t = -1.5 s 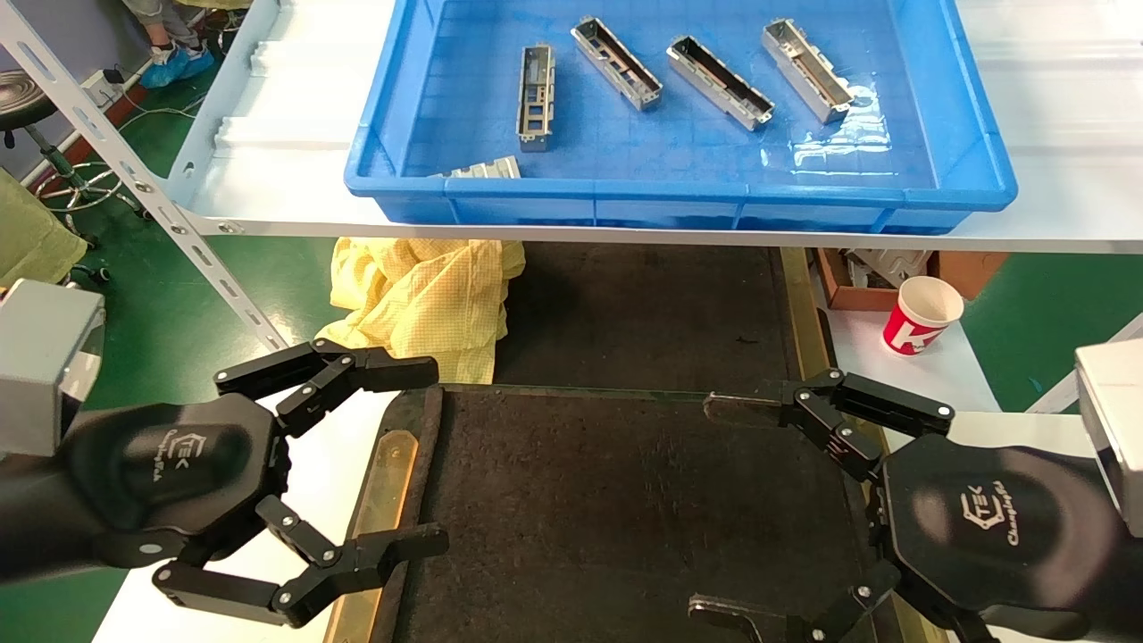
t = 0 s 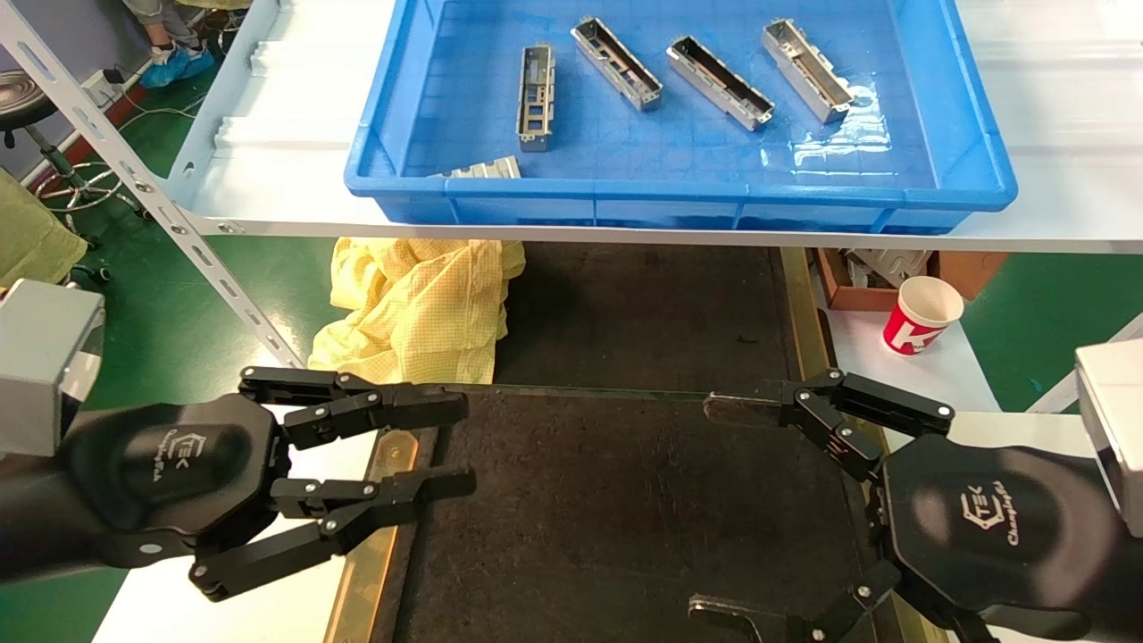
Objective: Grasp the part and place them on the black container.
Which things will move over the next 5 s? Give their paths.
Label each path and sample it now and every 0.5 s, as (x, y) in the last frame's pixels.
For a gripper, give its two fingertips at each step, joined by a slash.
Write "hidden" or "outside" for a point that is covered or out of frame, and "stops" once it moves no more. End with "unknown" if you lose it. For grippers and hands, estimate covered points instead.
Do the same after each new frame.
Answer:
rectangular metal housing part: (805, 70) (805, 70) (805, 70) (805, 70) (805, 70) (805, 70) (805, 70) (804, 71) (801, 73) (810, 55) (845, 0)
robot's left gripper: (418, 469)/(417, 398) (425, 443)/(424, 420) (425, 435)/(425, 428) (425, 435)/(425, 428) (425, 443)/(424, 419) (417, 472)/(416, 396) (401, 500)/(402, 377) (394, 509)/(396, 372) stops
robot's right gripper: (725, 580)/(730, 420) (725, 580)/(730, 420) (727, 548)/(733, 392) (764, 182)/(801, 94) outside outside (785, 48)/(852, 7) (779, 73)/(841, 35) (780, 73)/(825, 47) (795, 51)/(816, 40) outside

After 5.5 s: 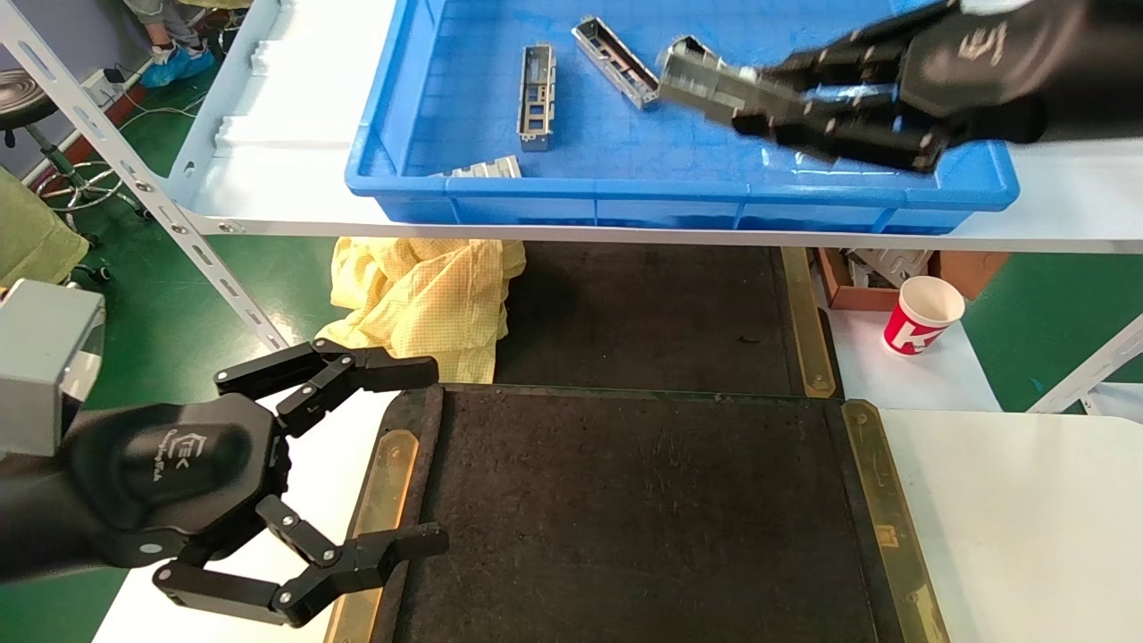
rectangular metal housing part: (736, 93) (657, 302) (591, 418) (541, 454) (513, 468) (491, 475) (486, 459) stops
robot's right gripper: (753, 91)/(762, 70) (689, 292)/(691, 269) (607, 437)/(606, 412) (542, 459)/(542, 438) (508, 476)/(511, 456) (490, 480)/(494, 461) (482, 467)/(486, 449) (484, 478)/(488, 461) (473, 473)/(481, 448) (461, 471)/(478, 422) (462, 478)/(487, 407)

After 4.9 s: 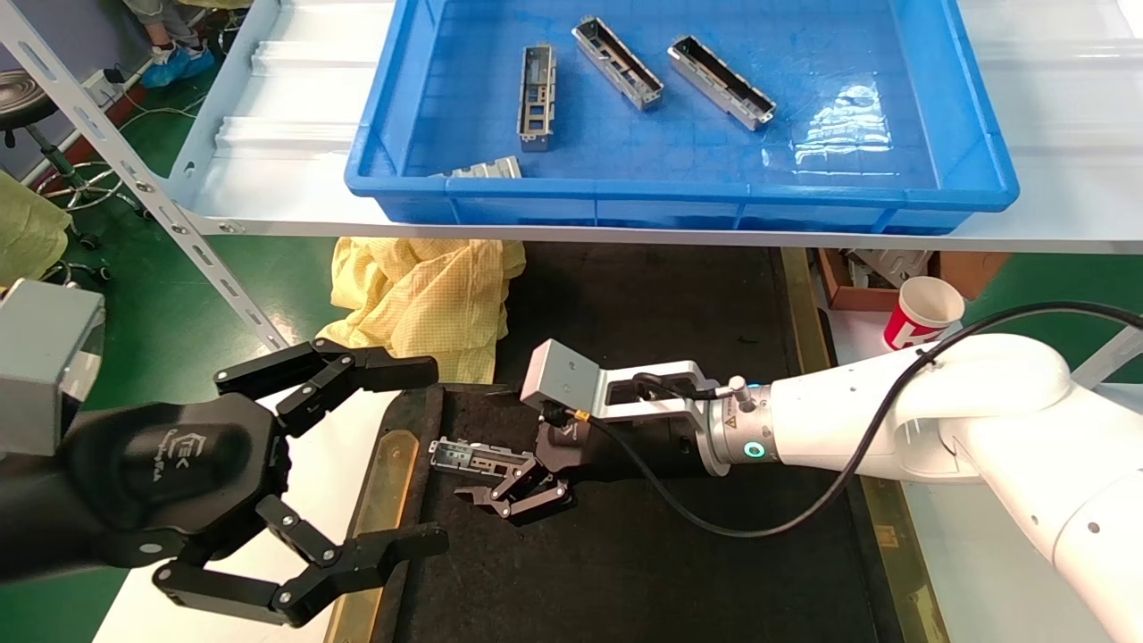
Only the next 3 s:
robot's right gripper: (462, 477)/(486, 409) (467, 477)/(498, 399) (510, 463)/(542, 379) (590, 472)/(616, 370) (691, 542)/(702, 400) (736, 598)/(738, 430) (727, 586)/(731, 423)

